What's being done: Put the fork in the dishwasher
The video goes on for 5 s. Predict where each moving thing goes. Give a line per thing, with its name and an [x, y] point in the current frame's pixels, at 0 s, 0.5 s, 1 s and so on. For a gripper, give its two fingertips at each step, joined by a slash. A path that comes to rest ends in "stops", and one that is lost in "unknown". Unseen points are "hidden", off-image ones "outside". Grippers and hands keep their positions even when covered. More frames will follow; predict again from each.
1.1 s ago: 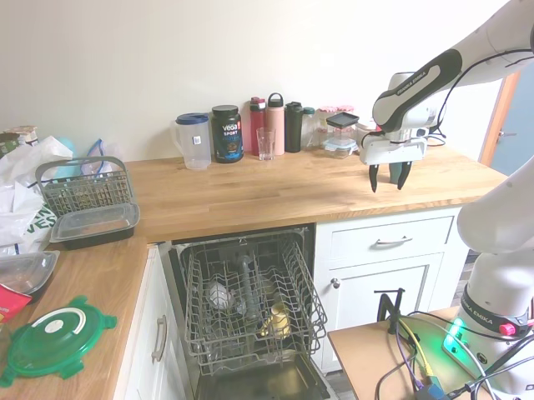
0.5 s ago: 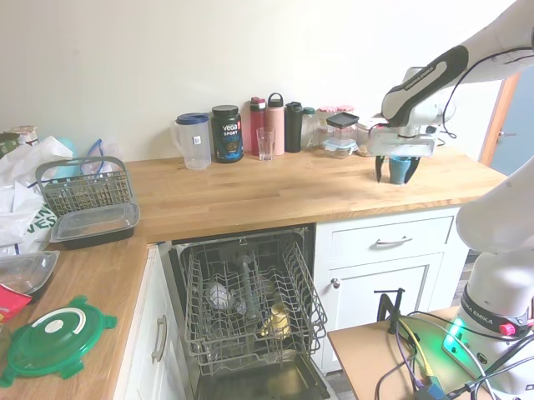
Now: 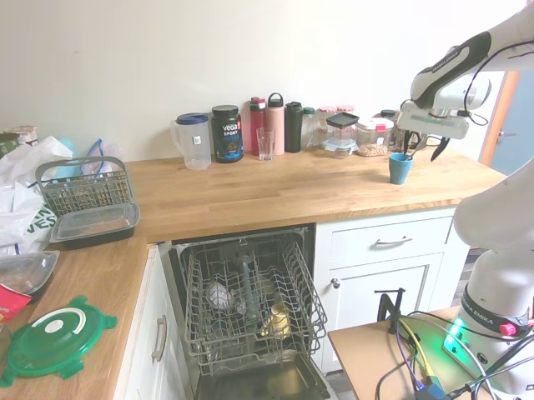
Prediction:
fork with white handle: [407, 157] [407, 157] [407, 157] [407, 157] [407, 157] [405, 156] [416, 137] [403, 139] [350, 176] [321, 215] [314, 242]
robot gripper: [406, 154]/[431, 161] [398, 144]/[422, 150] [397, 147]/[421, 155] [401, 149]/[417, 154] [406, 151]/[413, 154] [406, 150]/[408, 151] [418, 129]/[420, 130] [404, 128]/[406, 128] [347, 165]/[349, 164] [314, 204]/[317, 203] [305, 233]/[309, 230]

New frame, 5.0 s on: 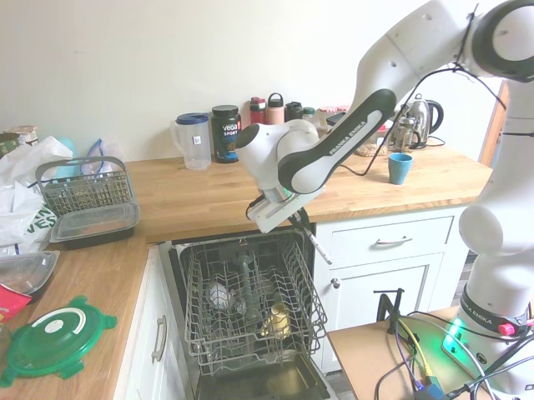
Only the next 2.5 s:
fork with white handle: [314, 242] [293, 263] [265, 267] [254, 261] [256, 265] [257, 268]
robot gripper: [305, 233]/[309, 230] [281, 253]/[284, 251] [253, 256]/[256, 254] [244, 249]/[247, 248] [246, 255]/[250, 253] [248, 258]/[251, 257]

